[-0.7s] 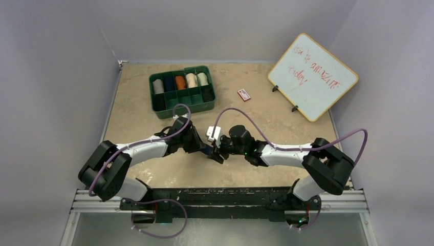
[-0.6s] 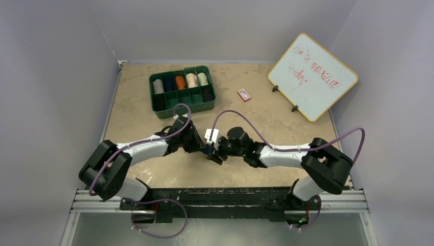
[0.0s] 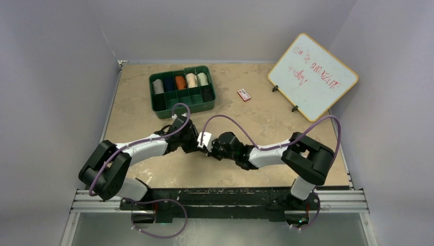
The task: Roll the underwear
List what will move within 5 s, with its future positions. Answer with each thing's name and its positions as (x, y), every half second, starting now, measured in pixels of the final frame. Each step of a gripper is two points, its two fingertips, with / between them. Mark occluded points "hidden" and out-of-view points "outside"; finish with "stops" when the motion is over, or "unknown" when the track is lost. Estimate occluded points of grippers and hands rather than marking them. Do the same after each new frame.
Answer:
navy rolled underwear: hidden hidden (209, 152) (208, 151) hidden hidden (205, 125) (195, 97) hidden hidden hidden
robot's left gripper: (199, 149)/(205, 146) (197, 150)/(204, 147) (202, 147)/(203, 147) (203, 146)/(205, 145) (203, 146)/(204, 146) (194, 146)/(201, 142) (168, 138)/(177, 132) (155, 142)/(166, 135) (150, 139)/(165, 130) (140, 141)/(155, 129) (132, 141)/(147, 128)
robot's right gripper: (206, 150)/(207, 149) (205, 151)/(206, 150) (207, 151)/(209, 149) (204, 155)/(208, 144) (203, 153)/(206, 146) (205, 149)/(205, 148) (208, 130)/(210, 129) (198, 95)/(199, 94) (198, 95)/(200, 94) (197, 96)/(199, 96) (196, 98)/(198, 97)

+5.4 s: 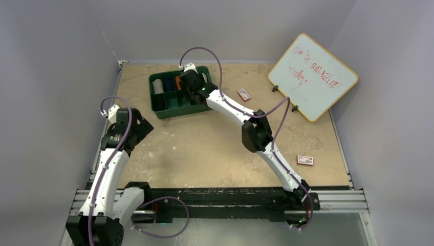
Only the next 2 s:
robot's left gripper: (133, 141)/(148, 128) (138, 138)/(154, 126) (145, 122)/(163, 113) (142, 91)/(164, 84) (135, 101)/(157, 92)
robot's right gripper: (189, 95)/(201, 91) (187, 90)/(204, 83) (236, 81)/(256, 77) (257, 84)/(275, 83) (258, 88)/(276, 84)

